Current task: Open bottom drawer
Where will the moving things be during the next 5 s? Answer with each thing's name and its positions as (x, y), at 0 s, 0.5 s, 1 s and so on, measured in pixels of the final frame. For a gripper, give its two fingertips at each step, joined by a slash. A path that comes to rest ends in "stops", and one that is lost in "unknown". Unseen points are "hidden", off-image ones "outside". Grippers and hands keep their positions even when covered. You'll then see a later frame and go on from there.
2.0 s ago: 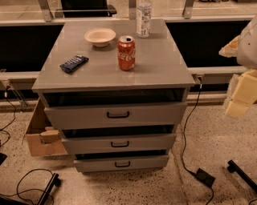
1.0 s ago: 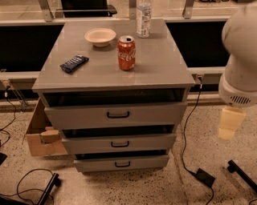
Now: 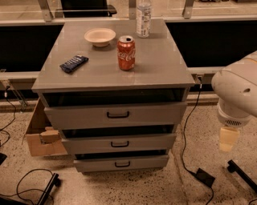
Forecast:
robot gripper with yellow fingers: (225, 151)/(224, 96) (214, 164)/(213, 113) (203, 178)/(202, 129) (192, 189)/(191, 143) (182, 193)/(182, 150) (176, 193)/(176, 150) (167, 192)/(168, 152) (157, 190)/(160, 154) (153, 188)/(157, 155) (150, 185)/(154, 154) (146, 182)/(148, 152)

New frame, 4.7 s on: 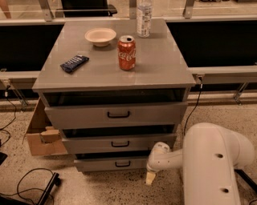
gray drawer with black handle: (121, 161) (121, 161) (121, 161) (122, 167) (122, 171) (122, 170) (122, 166) (122, 166) (122, 166) (122, 170) (122, 173)
robot gripper with yellow fingers: (149, 184)/(153, 153) (145, 181)/(147, 153) (145, 179)/(146, 154) (148, 179)/(148, 167) (149, 179)/(149, 173) (149, 183)/(148, 171) (148, 192)/(148, 163) (148, 192)/(148, 163) (148, 186)/(148, 165) (149, 180)/(149, 172) (150, 185)/(149, 177)

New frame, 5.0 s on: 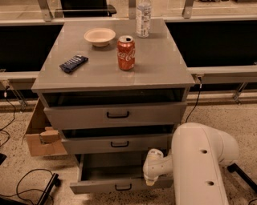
gray drawer with black handle: (122, 173) (122, 174) (122, 175) (122, 176) (122, 177) stops
robot gripper with yellow fingers: (150, 185)/(149, 177) (150, 186)/(150, 178) (152, 188)/(151, 181) (153, 192)/(152, 184) (153, 195)/(153, 187) (154, 196)/(154, 188) (155, 197)/(154, 189) (155, 198)/(154, 189) (155, 198)/(154, 189) (155, 203)/(155, 186) (155, 203)/(155, 187)

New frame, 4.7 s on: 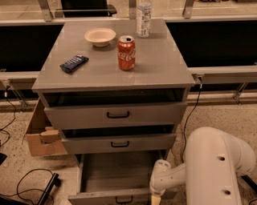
gray drawer with black handle: (123, 179) (123, 179) (122, 179) (122, 183) stops
robot gripper with yellow fingers: (155, 203)/(155, 185) (155, 203)/(155, 188) (155, 203)/(156, 190) (155, 203)/(155, 201) (155, 203)/(155, 203) (155, 203)/(155, 203) (155, 203)/(155, 203) (155, 203)/(155, 203) (155, 203)/(155, 203) (156, 203)/(155, 200) (156, 203)/(156, 195)

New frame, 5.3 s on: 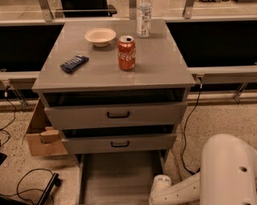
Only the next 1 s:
robot gripper with yellow fingers: (157, 203)/(156, 192) (160, 203)/(157, 187) (168, 203)/(161, 178)

